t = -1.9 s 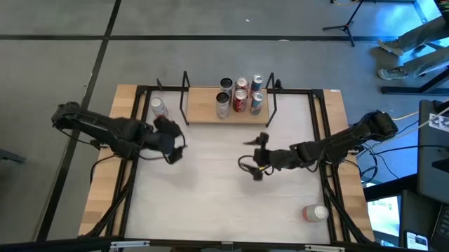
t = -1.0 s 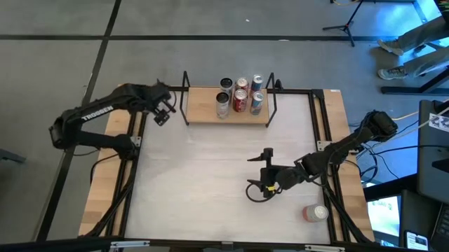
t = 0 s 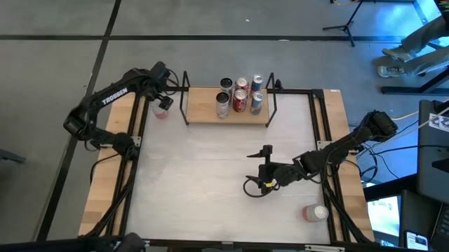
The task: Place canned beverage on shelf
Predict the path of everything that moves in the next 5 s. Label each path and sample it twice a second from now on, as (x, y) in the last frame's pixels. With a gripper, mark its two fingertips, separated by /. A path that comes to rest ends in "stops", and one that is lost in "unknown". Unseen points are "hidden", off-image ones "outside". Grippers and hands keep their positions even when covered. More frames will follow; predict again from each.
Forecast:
clear bottle with white cap and pink contents: (159, 109) (158, 104) (156, 99) (163, 91) (193, 89) (202, 88) (202, 88) (201, 90) (201, 91) (203, 92) (204, 93)
robot's left gripper: (151, 95)/(164, 103) (153, 99)/(165, 106) (152, 96)/(161, 102) (152, 81)/(161, 87) (184, 78)/(192, 86) (196, 73)/(205, 80) (200, 79)/(208, 85) (198, 80)/(208, 84) (196, 81)/(206, 85) (201, 83)/(211, 88) (202, 83)/(211, 88)

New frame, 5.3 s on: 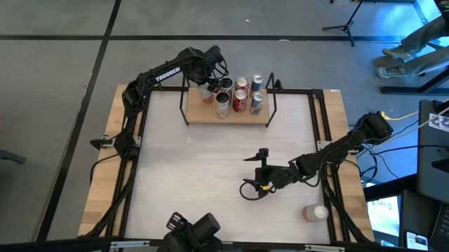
clear bottle with white cap and pink contents: (315, 213) (315, 213) (315, 213) (315, 213) (315, 213) (315, 213) (315, 213) (315, 213) (312, 212) (297, 206) (266, 190)
robot's left gripper: (202, 83)/(212, 89) (201, 79)/(212, 86) (198, 68)/(209, 79) (194, 91)/(203, 106) (201, 122)/(205, 137) (205, 128)/(209, 143) (206, 133)/(209, 148) (206, 143)/(207, 159) stops
robot's right gripper: (243, 178)/(243, 161) (243, 178)/(243, 161) (243, 178)/(244, 161) (243, 179)/(243, 161) (245, 171)/(247, 153) (265, 183)/(268, 166) (300, 202)/(312, 190) (311, 216)/(325, 205) (312, 217)/(325, 207) (296, 209)/(304, 201) (267, 191)/(272, 181)

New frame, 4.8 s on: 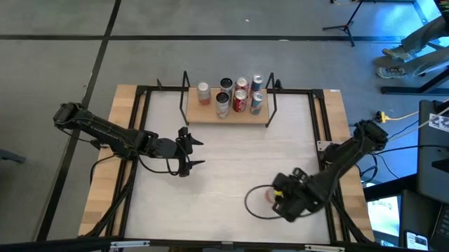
clear bottle with white cap and pink contents: (276, 196) (252, 182) (243, 173) (240, 171) (237, 168) stops
robot's left gripper: (205, 145)/(205, 161) (205, 145)/(205, 161) (204, 145)/(205, 161) (204, 146)/(205, 162) (204, 148)/(205, 164) (204, 148)/(205, 164) (216, 154)/(215, 170) (234, 156)/(230, 171) (242, 156)/(238, 171) (242, 156)/(239, 171) (242, 152)/(239, 167)
robot's right gripper: (277, 196)/(283, 187) (252, 184)/(255, 173) (240, 175)/(243, 165) (234, 172)/(236, 161) (231, 167)/(235, 154) (230, 173)/(233, 157) (244, 174)/(247, 156) (261, 184)/(266, 167) (268, 183)/(275, 168) (268, 176)/(275, 161) (267, 176)/(274, 162)

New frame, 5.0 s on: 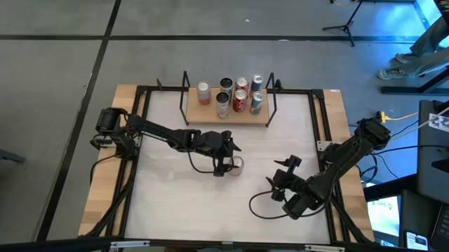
clear bottle with white cap and pink contents: (236, 166) (234, 171) (234, 171) (234, 172) (224, 161) (214, 151) (205, 128) (203, 111) (204, 106) stops
robot's left gripper: (242, 152)/(239, 167) (241, 156)/(237, 171) (239, 159)/(235, 174) (240, 164)/(234, 179) (240, 166)/(236, 178) (227, 152)/(226, 166) (208, 119)/(210, 132) (207, 102)/(209, 114) (207, 96)/(209, 108) stops

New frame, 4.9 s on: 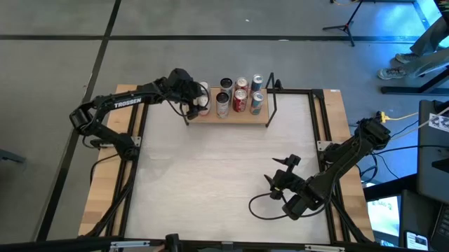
robot's left gripper: (206, 96)/(207, 107) (205, 95)/(207, 107) (205, 94)/(207, 108) (202, 89)/(206, 104) (200, 92)/(202, 109) (191, 117)/(190, 130) (192, 135)/(192, 140) (193, 142)/(192, 143) (192, 146)/(192, 146) (191, 140)/(191, 140) (186, 146)/(186, 146)
robot's right gripper: (264, 174)/(272, 159) (264, 174)/(272, 159) (264, 174)/(272, 160) (264, 174)/(272, 160) (263, 177)/(270, 162) (257, 165)/(262, 151) (255, 151)/(256, 148) (260, 146)/(260, 146) (271, 147)/(271, 147) (275, 146)/(275, 146) (277, 146)/(277, 146)

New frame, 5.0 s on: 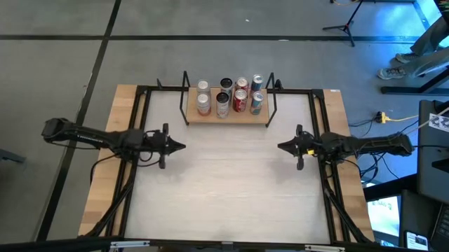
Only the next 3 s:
robot's left gripper: (186, 146)/(186, 146) (180, 148)/(180, 149) (177, 153)/(177, 153) stops

